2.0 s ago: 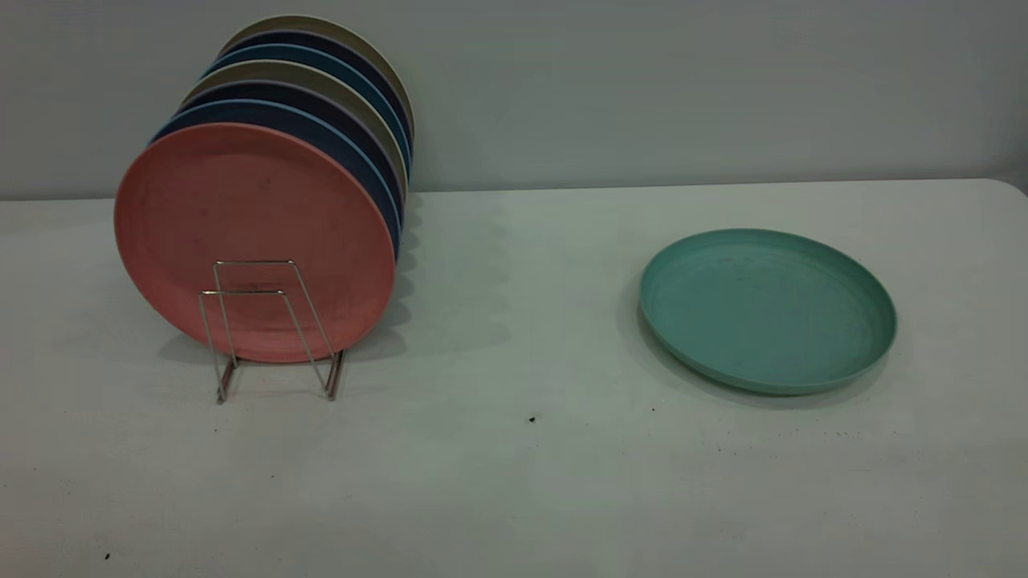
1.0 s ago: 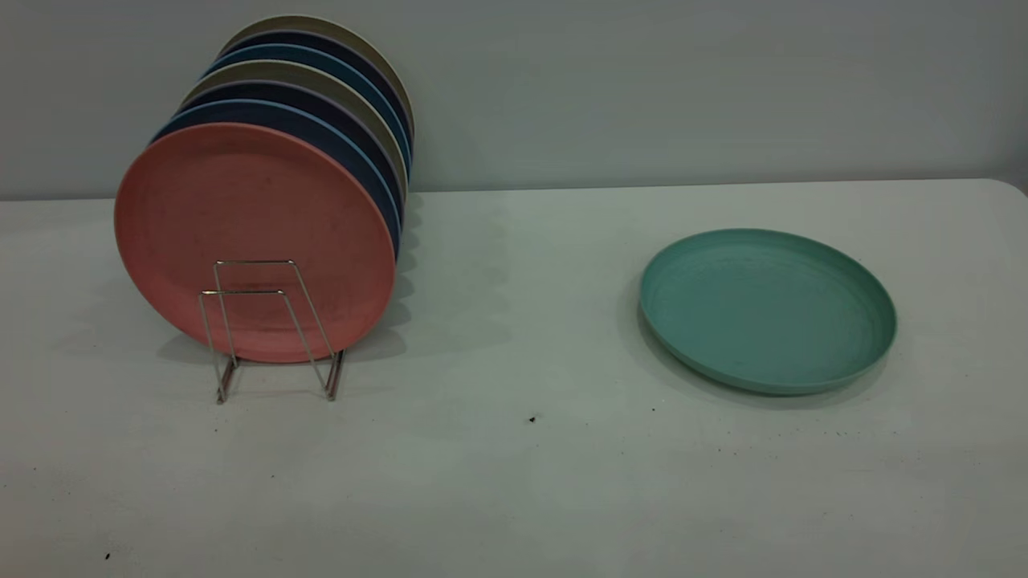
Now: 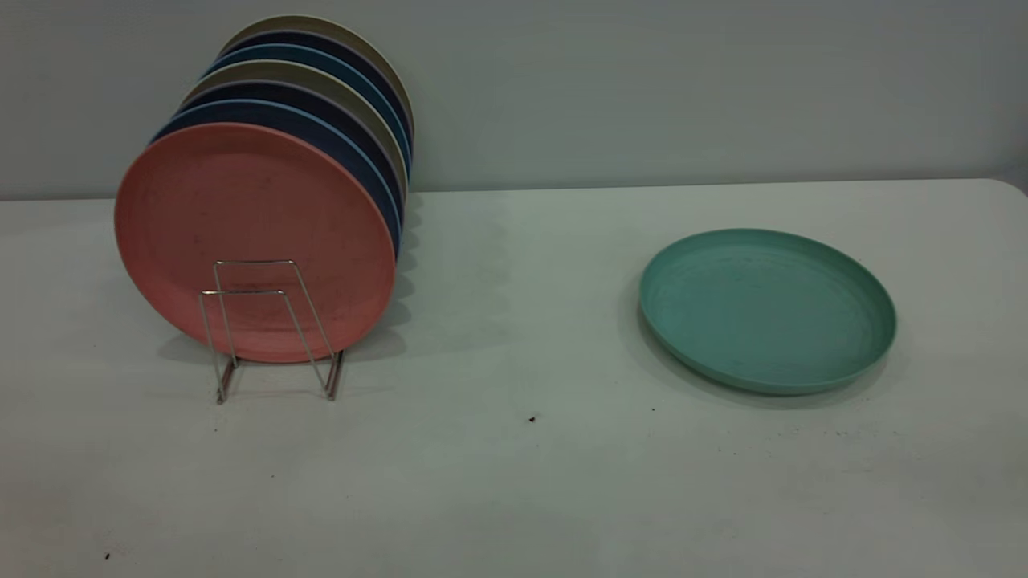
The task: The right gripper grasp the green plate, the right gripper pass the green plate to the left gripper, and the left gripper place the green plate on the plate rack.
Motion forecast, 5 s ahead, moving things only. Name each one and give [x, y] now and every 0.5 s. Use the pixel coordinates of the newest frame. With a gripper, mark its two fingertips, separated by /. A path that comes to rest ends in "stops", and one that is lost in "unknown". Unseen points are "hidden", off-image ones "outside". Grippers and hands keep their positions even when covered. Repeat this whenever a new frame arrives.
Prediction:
green plate: [768, 310] [768, 310] [768, 310] [768, 310] [768, 310] [729, 302] [608, 306] [551, 277] [527, 269] [512, 254] [323, 177]
robot's left gripper: outside outside outside/[44, 35] [307, 127]/[362, 116] [391, 185]/[445, 179] [392, 179]/[447, 173] [413, 183]/[469, 165] [417, 225]/[472, 208] [450, 230]/[460, 226] [448, 194]/[458, 193] [325, 79]/[329, 88]
robot's right gripper: outside outside [869, 266]/[936, 280] [877, 290]/[928, 313] [844, 325]/[884, 352] [838, 337]/[839, 339] [702, 325]/[703, 326] [677, 278]/[678, 279] [644, 285]/[645, 287] [685, 98]/[708, 137] outside

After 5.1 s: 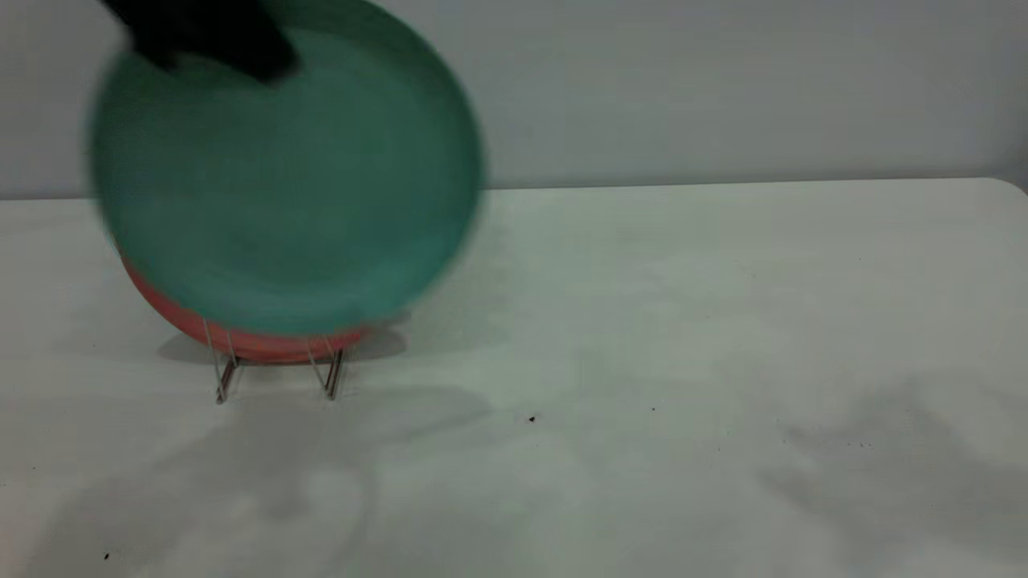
green plate: [286, 162] [86, 139] [130, 109] [148, 144] [167, 179] [217, 261] [239, 270] stops
robot's left gripper: [283, 50]/[286, 61] [54, 3]/[52, 16] outside/[126, 8] [165, 43]/[162, 56] [181, 87]/[178, 99] [193, 92]/[184, 129] outside/[180, 44] outside outside outside outside

